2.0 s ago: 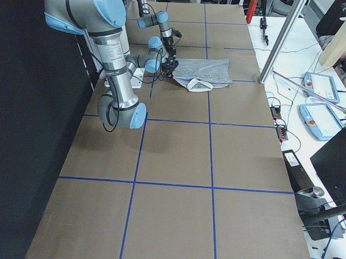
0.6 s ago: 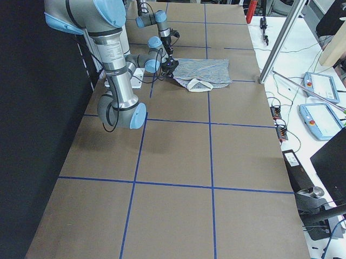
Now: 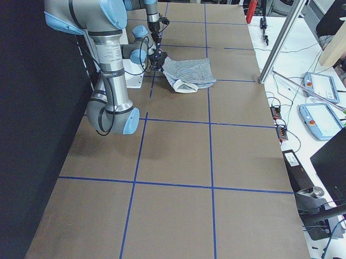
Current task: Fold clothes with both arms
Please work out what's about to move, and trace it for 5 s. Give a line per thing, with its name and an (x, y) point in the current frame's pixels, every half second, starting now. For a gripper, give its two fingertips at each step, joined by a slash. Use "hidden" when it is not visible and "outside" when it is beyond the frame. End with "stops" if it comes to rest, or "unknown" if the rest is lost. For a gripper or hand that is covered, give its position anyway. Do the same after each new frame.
striped shirt: (189, 74) (194, 74) (197, 75) stops
robot's left gripper: (159, 49)/(159, 49) (175, 47)/(175, 47) (192, 50)/(192, 50) (212, 53)/(212, 54) (215, 50)/(217, 51) (202, 58)/(202, 58) (196, 64)/(196, 64) (205, 65)/(205, 65) (223, 54)/(223, 54) (228, 34)/(228, 34) (229, 9)/(229, 9)
robot's right gripper: (164, 72)/(163, 72) (182, 66)/(182, 67) (203, 69)/(203, 69) (222, 72)/(219, 76) (232, 66)/(224, 75) (233, 69)/(226, 78) (232, 69)/(225, 79) (232, 70)/(224, 80) (230, 70)/(222, 80) (236, 85)/(230, 96) (236, 117)/(236, 130)

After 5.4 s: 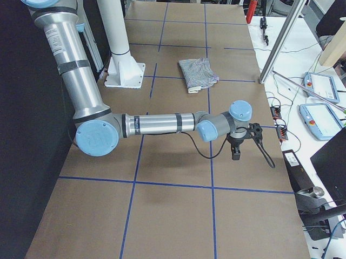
robot's right gripper: (231, 146)/(234, 163) (220, 165)/(223, 185) (212, 171)/(214, 192) (205, 175)/(207, 196) (205, 174)/(207, 195) (205, 173)/(208, 193) (204, 173)/(207, 194) (204, 172)/(206, 192) (204, 171)/(206, 191) (204, 167)/(206, 188) (204, 167)/(206, 187)

